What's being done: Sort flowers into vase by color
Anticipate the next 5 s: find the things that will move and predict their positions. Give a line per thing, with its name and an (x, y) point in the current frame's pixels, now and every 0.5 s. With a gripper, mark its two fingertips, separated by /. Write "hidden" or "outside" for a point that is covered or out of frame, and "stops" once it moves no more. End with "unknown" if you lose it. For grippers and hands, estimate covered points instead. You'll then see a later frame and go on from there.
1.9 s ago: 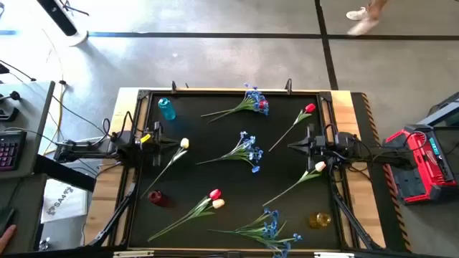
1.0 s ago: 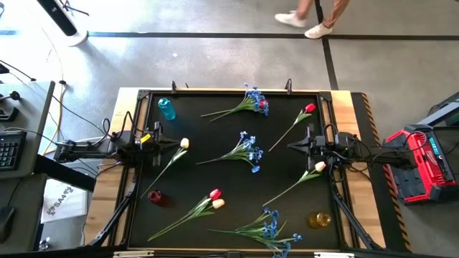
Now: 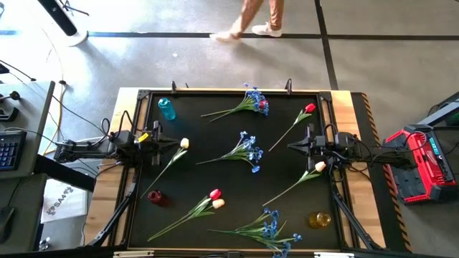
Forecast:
left gripper: (179, 142)/(179, 140) (179, 140)/(179, 139) (179, 140)/(179, 138) (180, 137)/(180, 135) (181, 134)/(181, 132) stops
right gripper: (288, 145)/(288, 146) (290, 140)/(290, 142) (301, 121)/(299, 124) (297, 118)/(297, 125) (294, 115)/(296, 126) (293, 116)/(300, 126) (292, 118)/(301, 126) (294, 120)/(300, 125) (294, 120)/(297, 122) (291, 116)/(294, 118) (289, 130)/(290, 132)

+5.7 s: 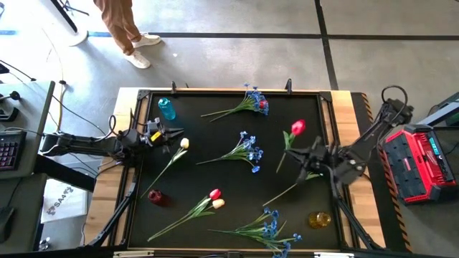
red tulip: (290, 140) (312, 173) (336, 193) (346, 199) (340, 199) (335, 200) (330, 200) (325, 200) stops
right gripper: (285, 149)/(285, 152) (309, 181)/(309, 184) (332, 199)/(334, 202) (342, 203)/(343, 206) (337, 204)/(338, 207) (333, 205)/(334, 208) (333, 205)/(336, 211) (334, 205)/(339, 216) (342, 183)/(346, 196) (336, 149)/(337, 161) (308, 122)/(306, 130)

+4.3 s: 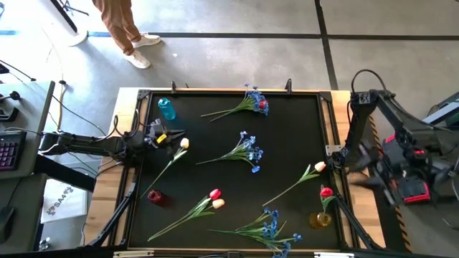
left gripper: (186, 133)/(186, 130) (187, 136)/(187, 133) (187, 142)/(187, 139) (184, 159)/(184, 155) (179, 190)/(183, 183) (182, 202)/(183, 192) (192, 213)/(189, 205) (194, 214)/(190, 206) (192, 210)/(191, 207) (194, 207)/(191, 201) (194, 208)/(191, 200)
right gripper: (347, 170)/(350, 184) (319, 126)/(319, 135) (292, 119)/(289, 127) (264, 126)/(261, 141) (254, 125)/(252, 140) (255, 124)/(253, 140) (255, 124)/(253, 140) (255, 124)/(253, 140) (255, 127)/(254, 143) (258, 131)/(257, 147) (259, 133)/(259, 148)

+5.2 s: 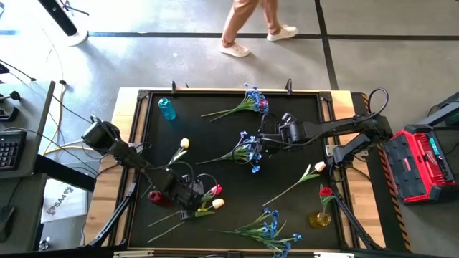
red tulip: (191, 205) (193, 199) (205, 181) (220, 155) (234, 143) (244, 143) (249, 139) (255, 136) (292, 128) (306, 146) (315, 169)
left gripper: (194, 209)/(190, 201) (193, 201)/(192, 199) (199, 187)/(199, 184) (216, 159)/(216, 156) (233, 146)/(233, 143) (240, 149)/(240, 144) (240, 151)/(240, 143) (240, 153)/(240, 141) (237, 155)/(237, 142) stops
right gripper: (259, 133)/(259, 148) (258, 140)/(258, 155) (273, 145)/(274, 160) (270, 148)/(270, 163) (257, 141)/(253, 155) (251, 132)/(245, 148) (252, 133)/(248, 143) (253, 134)/(252, 138) (289, 131)/(289, 134) (307, 145)/(306, 148) (317, 171)/(317, 174)

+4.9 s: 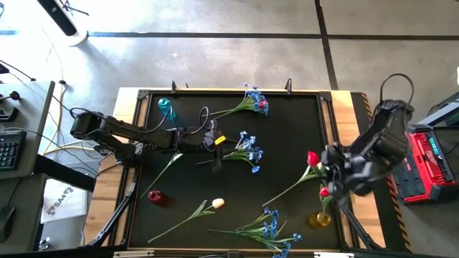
red tulip: (325, 201) (325, 201) (325, 201) (324, 201) (315, 209) (316, 213) stops
red tulip: (312, 168) (328, 176) (335, 185) (334, 196) (327, 199) stops
left gripper: (237, 152)/(237, 140) (237, 151)/(238, 140) (237, 150)/(238, 140) (237, 150)/(238, 140) (237, 150)/(238, 140) (237, 150)/(238, 140) (233, 155)/(234, 143) (216, 163)/(218, 150) (205, 171)/(207, 159) (206, 145)/(206, 133) (207, 123)/(203, 111)
right gripper: (315, 168)/(314, 171) (327, 180)/(327, 183) (331, 190)/(331, 193) (330, 200)/(330, 203) (326, 204)/(326, 209) (329, 202)/(333, 213) (323, 171)/(326, 182) (307, 133)/(303, 141) (290, 125)/(288, 140) (280, 117)/(279, 132) (277, 109)/(275, 124)

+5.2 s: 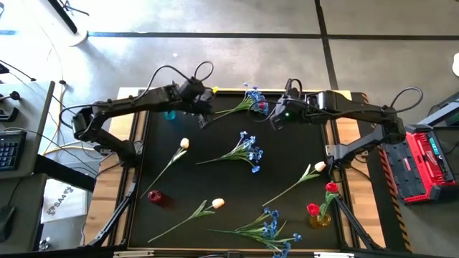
red tulip: (240, 109) (240, 109) (240, 109) (240, 109) (239, 107) (236, 103) (236, 107) (230, 120) (224, 126) stops
blue flower bunch: (248, 103) (248, 103) (248, 103) (248, 103) (247, 102) (246, 102) (246, 109) (239, 118) (233, 121) stops
left gripper: (207, 115)/(202, 103) (217, 116)/(212, 105) (224, 115)/(218, 106) (225, 115)/(221, 107) (224, 111)/(223, 108) (226, 105)/(225, 102) (228, 109)/(227, 106) (227, 106)/(223, 98) (227, 107)/(221, 96) (229, 115)/(223, 105) (227, 120)/(222, 110)
right gripper: (277, 106)/(274, 121) (270, 112)/(267, 127) (270, 114)/(268, 129) (270, 115)/(268, 130) (270, 115)/(268, 130) (270, 115)/(268, 130) (269, 118)/(266, 133) (267, 120)/(264, 135) (267, 123)/(265, 138) (269, 128)/(267, 143) (270, 133)/(269, 148)

